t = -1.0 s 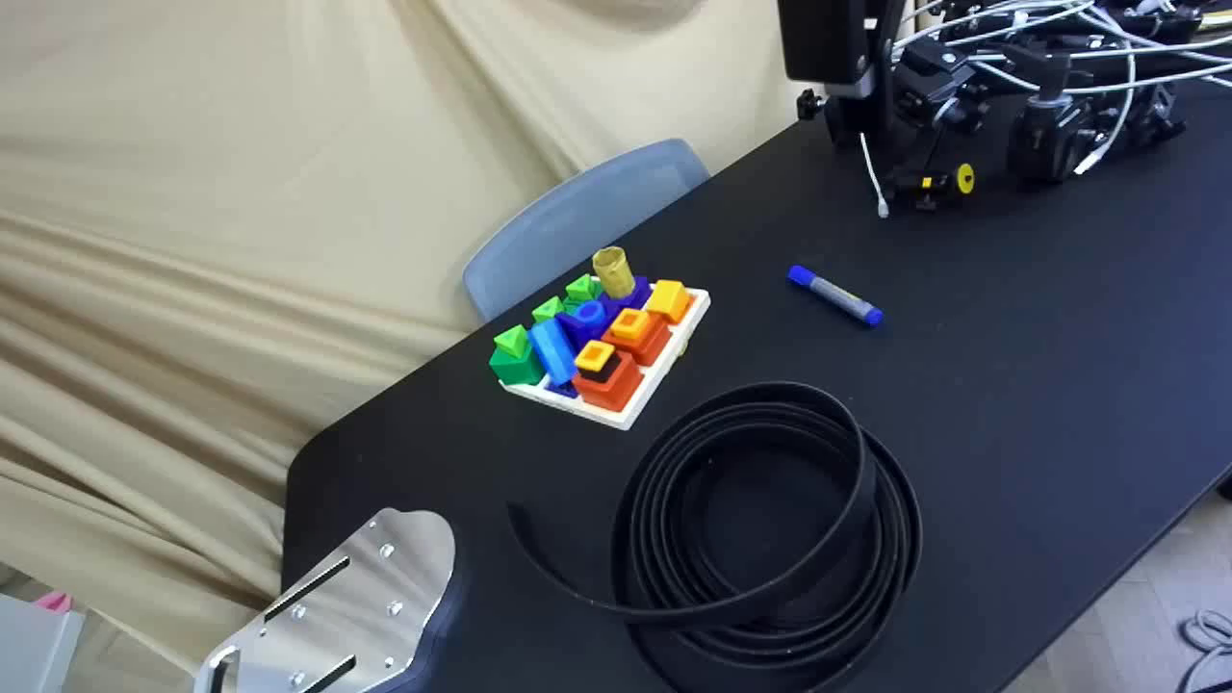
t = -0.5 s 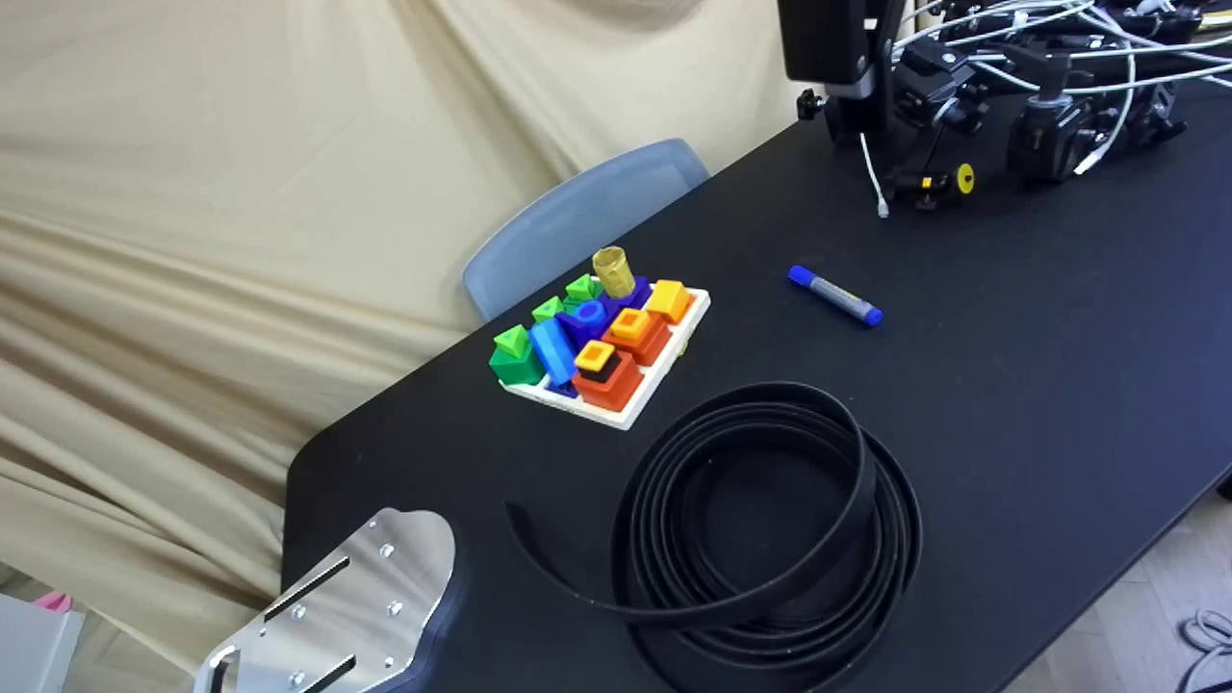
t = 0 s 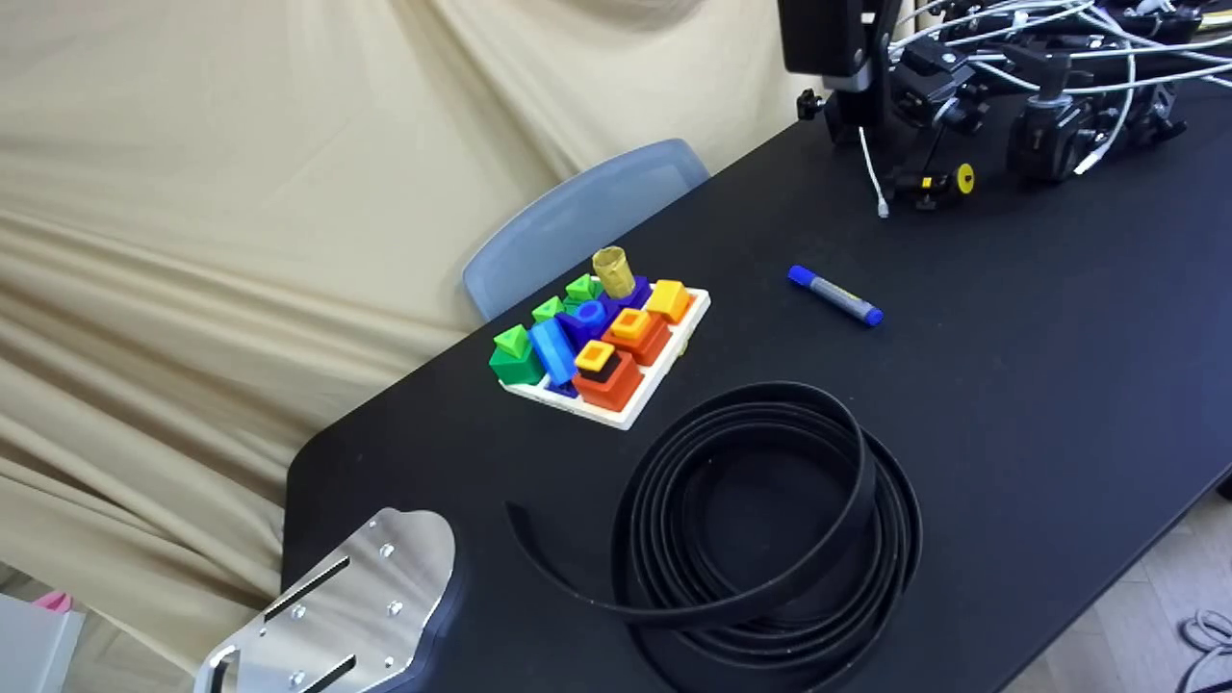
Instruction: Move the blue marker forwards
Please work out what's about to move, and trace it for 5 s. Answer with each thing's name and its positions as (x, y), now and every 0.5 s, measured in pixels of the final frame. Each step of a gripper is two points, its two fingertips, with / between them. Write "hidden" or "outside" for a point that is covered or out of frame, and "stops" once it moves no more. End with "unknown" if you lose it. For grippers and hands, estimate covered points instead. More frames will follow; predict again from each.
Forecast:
blue marker: (835, 295) (835, 295) (835, 295) (835, 295) (835, 295) (835, 295) (835, 295) (834, 296) (834, 296) (867, 304) (912, 315)
black robot gripper: (860, 131)/(951, 48) (867, 95)/(966, 43) (880, 141)/(966, 116) (879, 165)/(963, 124) (866, 200)/(946, 148) (837, 251)/(910, 195) (821, 279)/(879, 230) (814, 287)/(851, 254) (808, 294)/(824, 278) (839, 305)/(849, 292) (883, 316)/(893, 302)

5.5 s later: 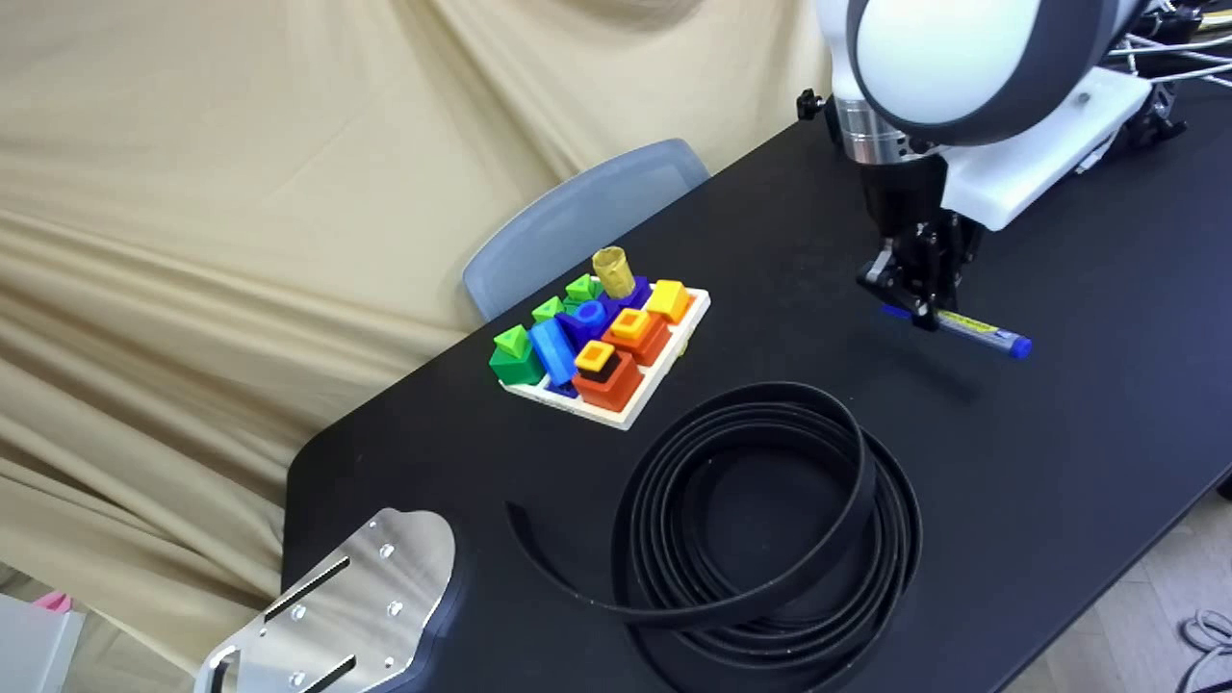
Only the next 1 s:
blue marker: (955, 325) (983, 337) (993, 333)
black robot gripper: (924, 327)/(934, 312) (942, 331)/(980, 301) (932, 331)/(1011, 279)

